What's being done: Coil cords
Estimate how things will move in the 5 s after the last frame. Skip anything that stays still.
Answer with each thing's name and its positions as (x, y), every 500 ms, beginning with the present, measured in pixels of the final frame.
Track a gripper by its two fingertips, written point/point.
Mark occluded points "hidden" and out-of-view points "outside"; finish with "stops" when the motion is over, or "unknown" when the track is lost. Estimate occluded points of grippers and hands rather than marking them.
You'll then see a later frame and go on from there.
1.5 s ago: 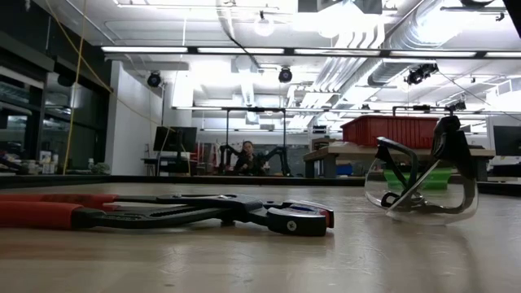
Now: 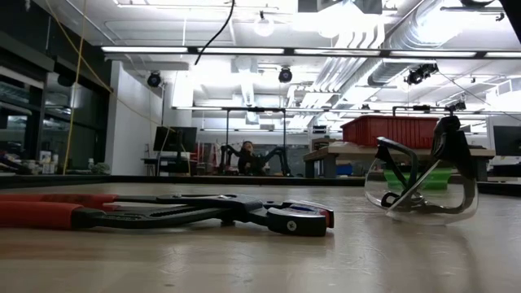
black cord on spool: (221, 27) (214, 19) (208, 11) (202, 2) hidden hidden hidden hidden hidden hidden hidden

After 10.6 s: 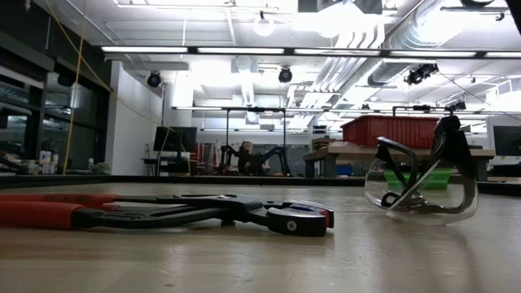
black cord on spool: hidden hidden (259, 2) hidden hidden (252, 0) (248, 2) (247, 2) stops

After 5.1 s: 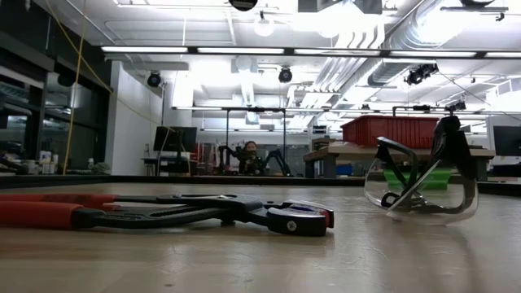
black cord on spool: (243, 1) (245, 0) hidden hidden hidden hidden hidden (225, 20) (208, 97) (211, 156) (232, 179)
robot's left gripper: outside outside outside outside outside outside outside outside (208, 88)/(208, 88) (213, 151)/(213, 151) (239, 168)/(244, 161)
robot's right gripper: outside outside outside outside outside outside outside outside/(299, 3) (327, 65)/(336, 73) (331, 70)/(340, 80) (332, 65)/(341, 75)

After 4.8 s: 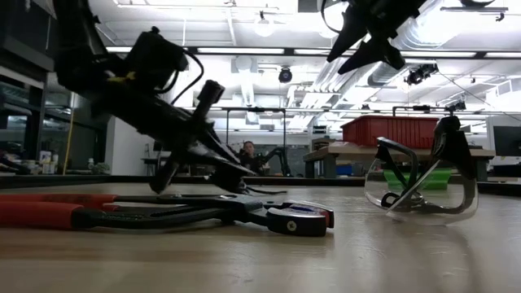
robot's left gripper: (235, 169)/(235, 168) (237, 164)/(248, 145) (232, 100)/(238, 81) (180, 25)/(180, 25) (156, 69)/(156, 69) (162, 102)/(162, 102) (162, 103)/(162, 103) (160, 113)/(160, 113) (156, 129)/(156, 129) (152, 137)/(152, 137) (150, 96)/(150, 96)
robot's right gripper: (330, 69)/(339, 79) (343, 56)/(351, 66) (369, 49)/(375, 58) (375, 45)/(375, 45) (382, 55)/(382, 55) (385, 74)/(385, 74) (356, 111)/(356, 111) (365, 138)/(365, 138) (390, 177)/(390, 177) (401, 190)/(401, 190) (390, 127)/(390, 127)

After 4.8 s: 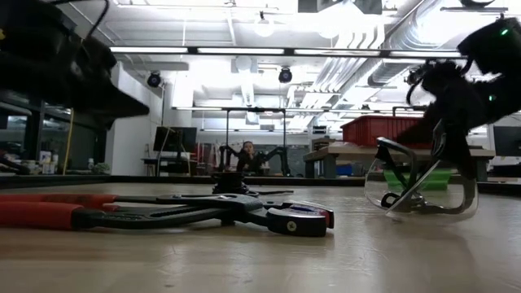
robot's left gripper: (150, 120)/(150, 120) (145, 79)/(145, 79) (136, 74)/(136, 74) stops
robot's right gripper: (393, 157)/(393, 157) (395, 89)/(395, 89) (400, 75)/(400, 75) (400, 79)/(400, 79) (400, 86)/(400, 86) stops

